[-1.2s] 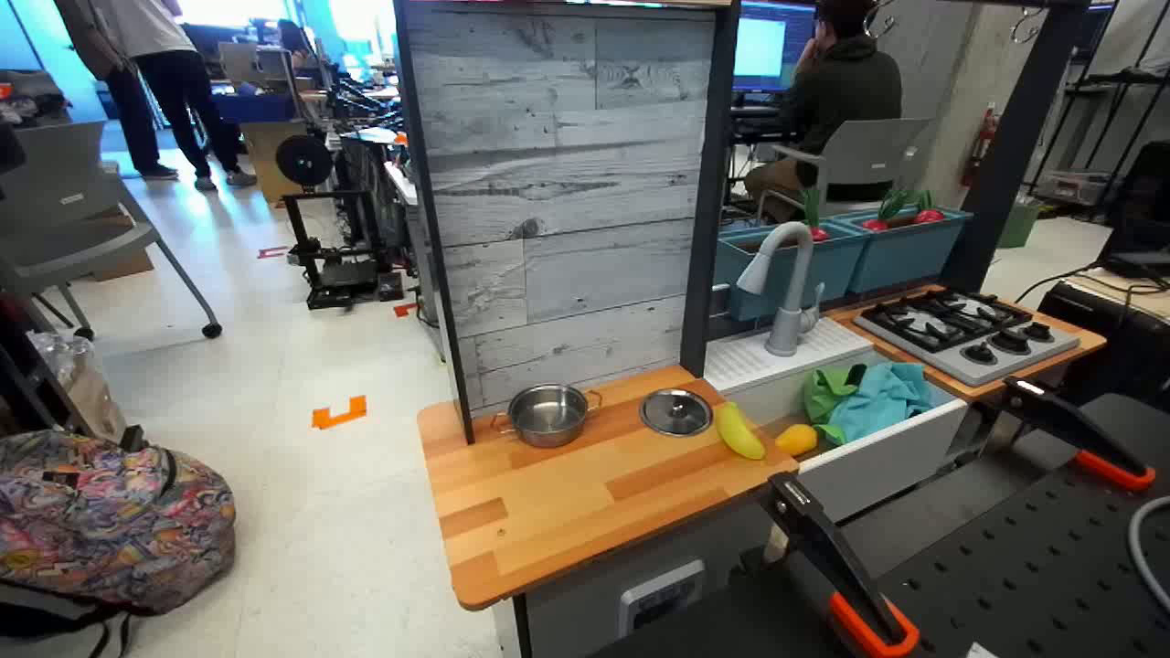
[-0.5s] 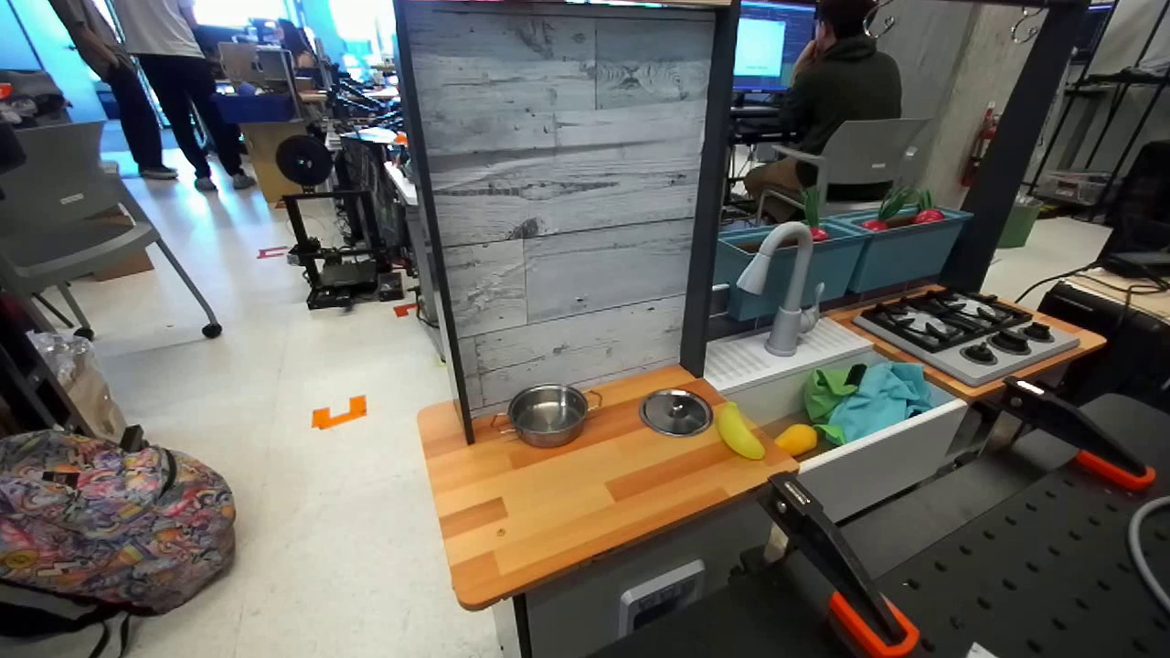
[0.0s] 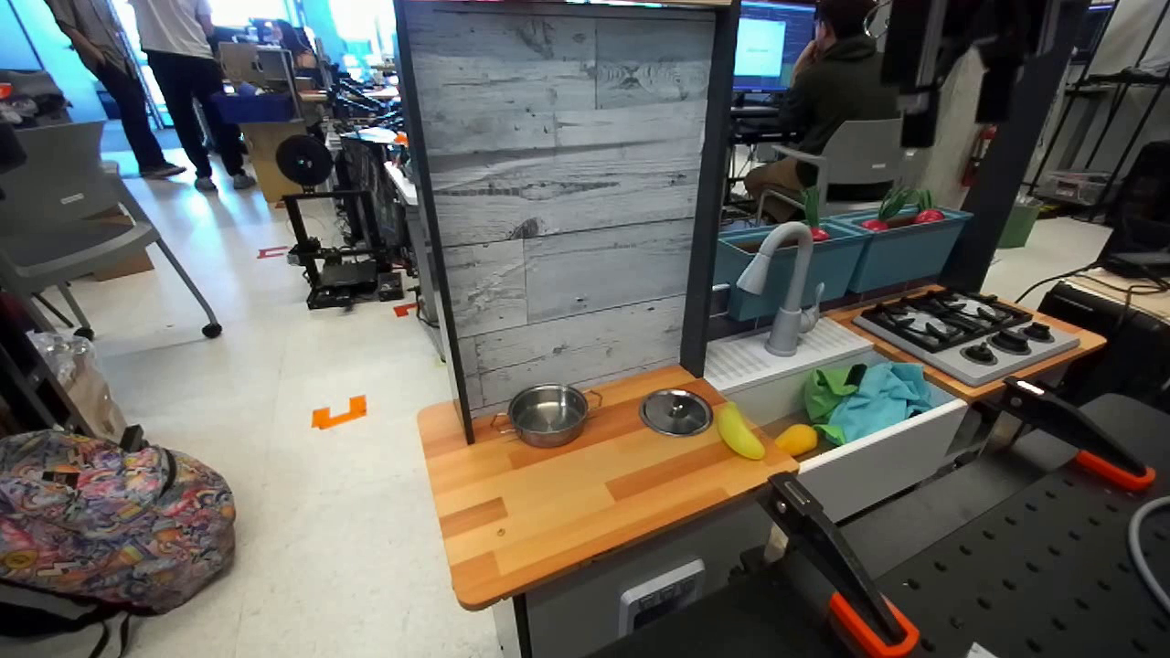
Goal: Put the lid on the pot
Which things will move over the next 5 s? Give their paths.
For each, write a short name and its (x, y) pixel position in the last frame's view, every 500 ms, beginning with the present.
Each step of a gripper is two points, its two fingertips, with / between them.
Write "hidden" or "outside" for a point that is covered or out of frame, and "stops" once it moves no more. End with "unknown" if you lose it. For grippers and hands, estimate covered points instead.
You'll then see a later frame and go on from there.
round metal pot lid: (676, 411) (676, 411) (676, 411) (676, 411) (676, 411) (676, 411) (669, 414) (658, 418) (644, 415) (616, 394) (611, 380)
gripper: (990, 122)/(922, 146) (881, 258)/(819, 276) (861, 261)/(801, 278) (793, 326)/(736, 343) (730, 361)/(678, 377) (699, 390)/(650, 406) (682, 411)/(648, 423) (671, 418)/(659, 422) (660, 417)/(648, 422) (624, 386)/(611, 392) (621, 377)/(608, 384)

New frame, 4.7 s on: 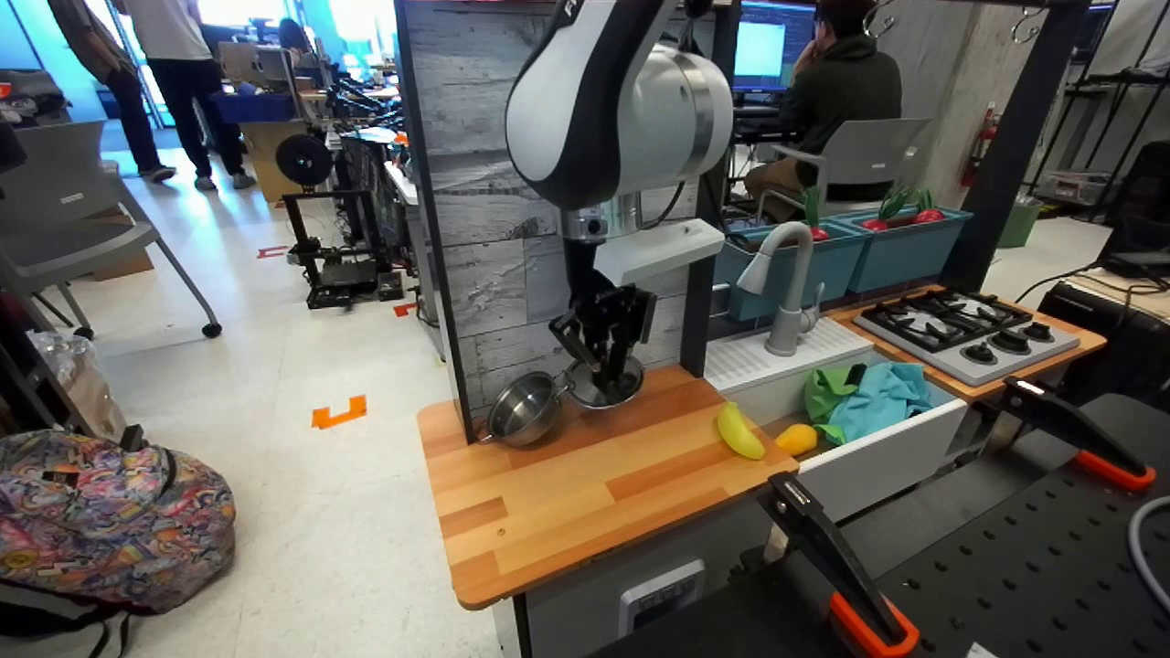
round metal pot lid: (605, 380) (615, 380) (643, 386) (641, 389) (603, 389) (579, 402) (560, 410) (548, 412) stops
gripper: (617, 377)/(604, 384) (628, 377)/(615, 384) (657, 382)/(644, 388) (655, 385)/(643, 392) (619, 385)/(607, 393) (595, 407)/(584, 415) (566, 403)/(556, 412) (551, 401)/(536, 417) (564, 391)/(528, 429) (569, 378)/(530, 418) (597, 378)/(561, 426)

